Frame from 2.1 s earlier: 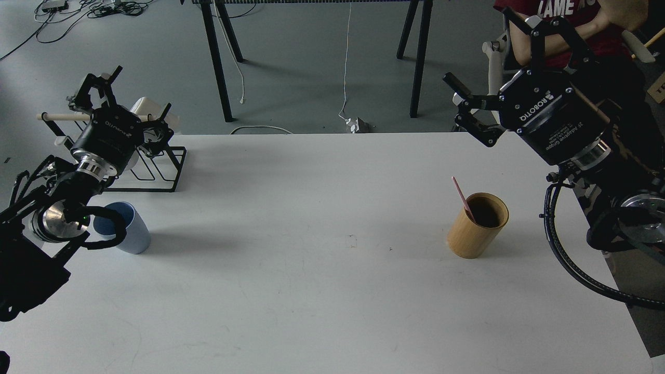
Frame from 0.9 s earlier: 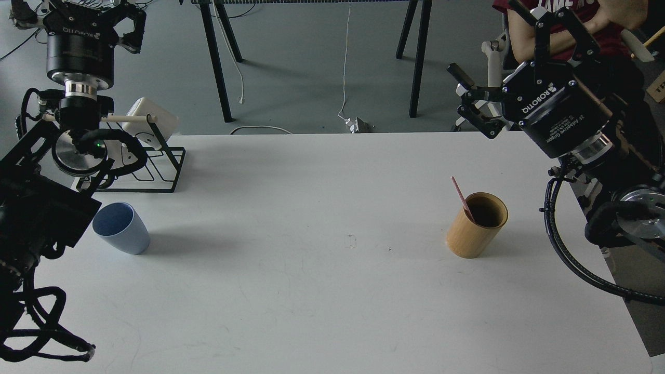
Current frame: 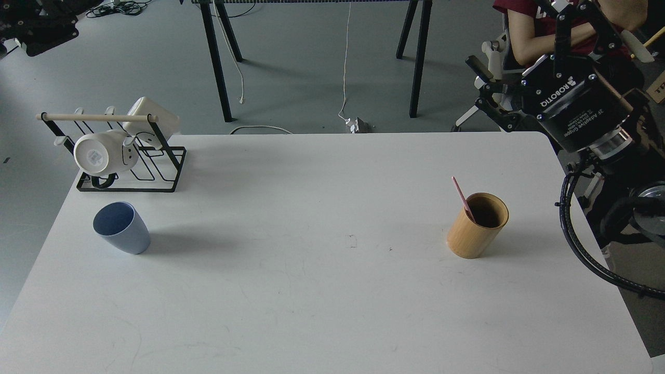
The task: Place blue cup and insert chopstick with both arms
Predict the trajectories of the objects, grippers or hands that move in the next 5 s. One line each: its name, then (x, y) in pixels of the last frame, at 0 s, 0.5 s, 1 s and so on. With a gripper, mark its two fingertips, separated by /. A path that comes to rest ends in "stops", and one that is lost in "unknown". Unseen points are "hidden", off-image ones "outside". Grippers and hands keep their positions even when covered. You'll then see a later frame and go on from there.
blue cup: (122, 228) (122, 228) (122, 228) (122, 228) (122, 228) (123, 228) (121, 228) (135, 219) (211, 185) (316, 224) (332, 240)
robot's left gripper: outside (103, 21)/(93, 48) (96, 177)/(58, 170) (114, 203)/(77, 199) (112, 216)/(80, 214) (107, 220)/(81, 217) (99, 218)/(92, 217) (103, 214)/(101, 214) (193, 170)/(192, 170) (308, 209)/(307, 208) (326, 221)/(325, 220)
robot's right gripper: outside/(470, 55) outside/(484, 50) outside/(486, 55) (549, 2)/(491, 61) (550, 5)/(492, 64) (549, 12)/(492, 69) (547, 19)/(492, 75) (547, 20)/(493, 76) (568, 18)/(514, 71) outside/(569, 46) outside/(573, 45)

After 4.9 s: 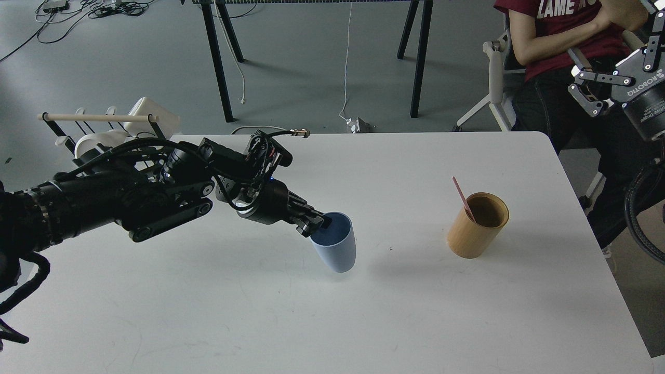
blue cup: (334, 241) (322, 231) stops
robot's left gripper: (325, 222)/(324, 221) (315, 212)/(314, 211) (318, 212)/(316, 210) (315, 217)/(313, 215) (316, 216)/(312, 212) (327, 213)/(306, 197) (329, 173)/(303, 169) (332, 91)/(323, 116) (274, 39)/(282, 77) (276, 46)/(283, 84) (270, 48)/(278, 86)
robot's right gripper: outside/(573, 45) outside/(571, 48) outside/(571, 49) outside/(571, 50) outside/(570, 51) outside/(571, 50) outside/(573, 55) (580, 38)/(582, 68) (519, 168)/(549, 143) (485, 206)/(510, 173) (444, 207)/(467, 179)

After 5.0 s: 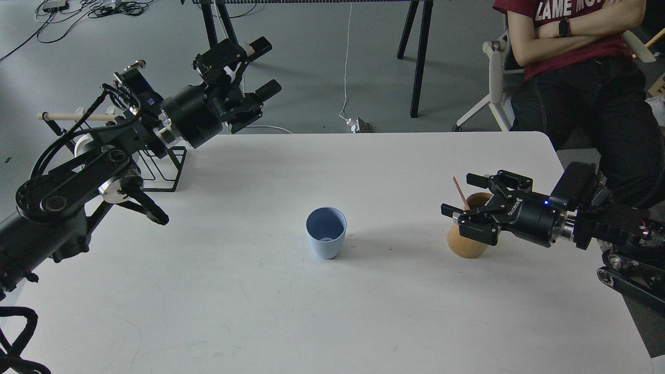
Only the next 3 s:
pink chopstick: (468, 207) (468, 207) (468, 207) (468, 207) (471, 199) (469, 195) (468, 193)
robot's right gripper: (443, 207)/(466, 179) (432, 206)/(449, 187) (439, 202)/(449, 189) (447, 197)/(452, 191) (455, 191)/(458, 188) (479, 168)/(483, 165) (470, 173)/(484, 159)

